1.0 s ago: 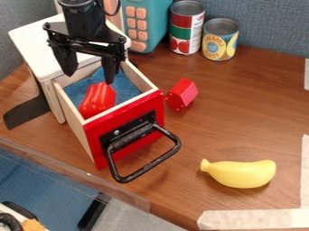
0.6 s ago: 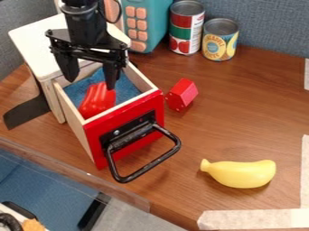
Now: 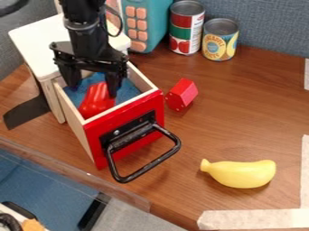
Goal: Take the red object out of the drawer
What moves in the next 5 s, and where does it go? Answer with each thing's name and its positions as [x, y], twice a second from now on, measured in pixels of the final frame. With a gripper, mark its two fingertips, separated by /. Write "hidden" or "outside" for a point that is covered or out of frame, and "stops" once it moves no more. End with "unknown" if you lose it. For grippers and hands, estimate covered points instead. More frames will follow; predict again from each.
red bell pepper: [97, 103] [95, 102] [91, 98] [87, 90] [101, 83] [145, 94] [197, 107] [222, 108] [221, 114] [220, 119] [219, 125]
black robot gripper: [74, 89]/[113, 97] [74, 95]/[110, 103] [73, 92]/[109, 101] [71, 87]/[108, 95] [84, 80]/[124, 89] [128, 88]/[169, 101] [181, 101]/[218, 117] [205, 101]/[241, 117] [202, 98]/[239, 114] [199, 94]/[237, 111] [196, 91]/[235, 108]

